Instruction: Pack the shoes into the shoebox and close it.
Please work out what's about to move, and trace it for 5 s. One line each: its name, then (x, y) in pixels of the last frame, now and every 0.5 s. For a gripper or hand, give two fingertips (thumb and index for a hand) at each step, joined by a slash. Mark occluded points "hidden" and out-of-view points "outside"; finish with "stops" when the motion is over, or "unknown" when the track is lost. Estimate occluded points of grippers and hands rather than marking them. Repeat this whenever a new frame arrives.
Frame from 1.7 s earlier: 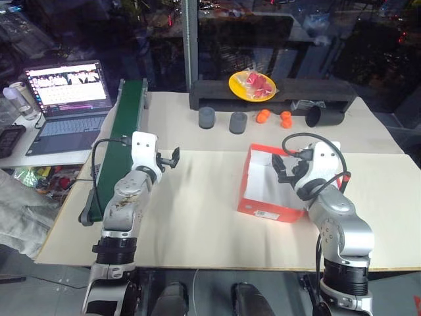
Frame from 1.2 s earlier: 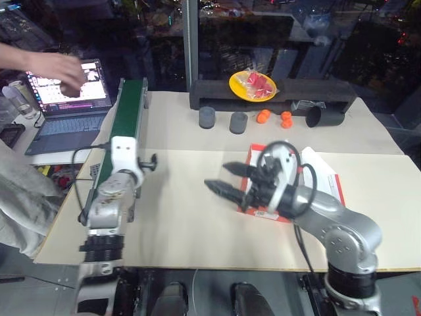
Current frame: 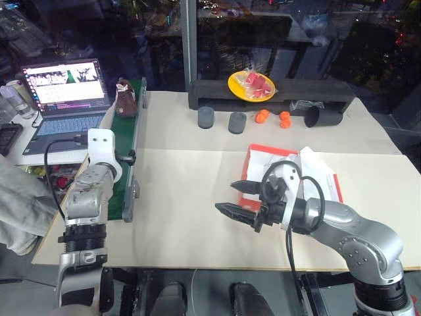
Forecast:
brown shoe with pink stripes: (126, 99) (122, 118) (119, 138) (116, 155) (116, 159) (133, 144) (178, 121) (202, 127) (217, 131) (238, 132) (278, 157)
left gripper: (133, 150)/(104, 149) (130, 149)/(103, 147) (128, 147)/(101, 146) (124, 147)/(102, 145) (121, 149)/(107, 148) (138, 137)/(124, 135) (183, 118)/(170, 114) (209, 124)/(197, 118) (227, 129)/(213, 121) (227, 138)/(208, 129) (227, 161)/(211, 148)
right gripper: (215, 205)/(230, 184) (218, 211)/(234, 191) (221, 217)/(237, 198) (224, 222)/(240, 204) (224, 219)/(241, 200) (226, 183)/(239, 171) (224, 127)/(230, 124) (225, 120)/(231, 115) (226, 115)/(230, 110) (248, 117)/(251, 113) (285, 144)/(288, 139)

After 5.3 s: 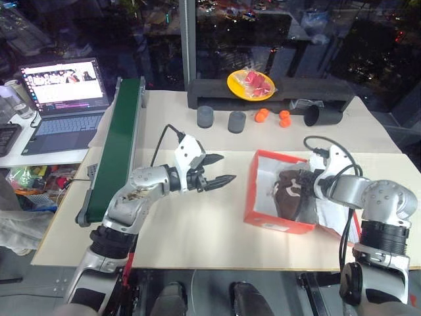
brown shoe with pink stripes: hidden hidden hidden (121, 74) (129, 87) (130, 102) (126, 118) (139, 127) (177, 122) (215, 117) (217, 118)
left gripper: (236, 176)/(224, 157) (236, 182)/(225, 162) (202, 148)/(184, 138) (145, 150)/(118, 149) (142, 151)/(114, 149) (139, 152)/(111, 150) (137, 154)/(109, 151) (151, 153)/(125, 149) (186, 146)/(166, 140) (221, 139)/(207, 131) (223, 140)/(209, 132)
right gripper: (291, 180)/(295, 174) (285, 180)/(293, 172) (238, 132)/(259, 109) (215, 208)/(230, 183) (213, 205)/(229, 182) (212, 208)/(228, 184) (213, 208)/(229, 185) (217, 193)/(231, 172) (222, 158)/(234, 143) (227, 124)/(237, 113) (227, 122)/(236, 114)

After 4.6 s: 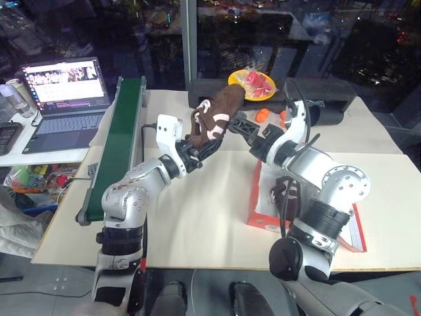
brown shoe with pink stripes: (216, 117) (218, 119) (219, 121) (225, 121) (226, 120) (226, 119) (245, 136) (280, 173) (273, 188) (268, 200) (272, 201)
left gripper: (222, 139)/(208, 131) (223, 140)/(209, 132) (225, 141)/(211, 133) (230, 143)/(216, 134) (230, 143)/(216, 134) (231, 143)/(216, 134) (234, 161)/(214, 144) (231, 188)/(215, 167) (234, 189)/(218, 168) (236, 191)/(220, 169) (235, 201)/(224, 176)
right gripper: (227, 123)/(237, 113) (227, 122)/(236, 114) (227, 121)/(236, 115) (228, 118)/(236, 114) (231, 115)/(238, 112) (234, 113)/(239, 110) (254, 129)/(258, 126) (288, 167)/(291, 162) (275, 180)/(278, 174) (266, 185)/(270, 179) (277, 161)/(282, 157)

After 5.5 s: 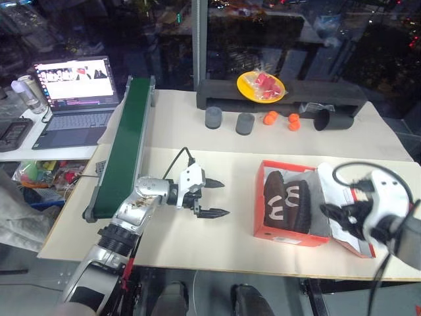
brown shoe with pink stripes: (294, 205) (294, 205) (291, 203) (280, 194) (272, 187) (274, 188) (272, 189) (272, 189) (271, 188) (267, 185) hidden
brown shoe with pink stripes: (273, 201) (273, 201) (271, 200) (262, 193) (256, 185) (260, 187) (257, 192) (257, 192) (256, 191) (253, 188) hidden
red shoebox with hinged lid: (306, 205) (306, 205) (301, 201) (287, 190) (280, 183) (282, 184) (279, 186) (278, 186) (275, 185) (262, 180) (259, 180)
white VR controller: hidden hidden hidden (23, 230) (32, 222) (35, 213) (29, 200) (99, 164) (99, 142) hidden hidden
left gripper: (230, 213)/(224, 185) (235, 217)/(231, 189) (236, 217)/(232, 189) (236, 213)/(231, 186) (235, 209)/(230, 182) (234, 206)/(228, 179) (233, 205)/(227, 178) (234, 204)/(227, 177) (234, 203)/(227, 176) stops
right gripper: (320, 207)/(324, 205) (330, 253)/(333, 248) (320, 238)/(323, 235) (311, 218)/(314, 214) (305, 213)/(309, 209) (313, 215)/(317, 211) (312, 209)/(316, 204) (325, 209)/(329, 204) (324, 191)/(329, 187) (305, 151)/(316, 147) (267, 173)/(270, 166)
hand on the right: outside outside outside (44, 171)/(6, 219) (71, 171)/(14, 207) (115, 174)/(26, 194) outside (196, 156)/(63, 150) (218, 153)/(80, 132) outside outside

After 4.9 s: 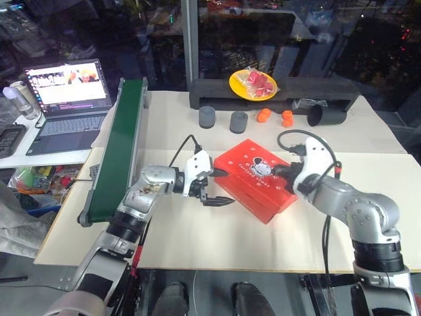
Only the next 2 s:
left gripper: (236, 201)/(228, 174) (234, 198)/(226, 172) (227, 179)/(214, 157) (197, 156)/(175, 145) (162, 151)/(136, 149)
right gripper: (272, 171)/(275, 167) (249, 179)/(250, 166) (254, 149)/(260, 144) (287, 146)/(292, 142) (315, 180)/(316, 176)

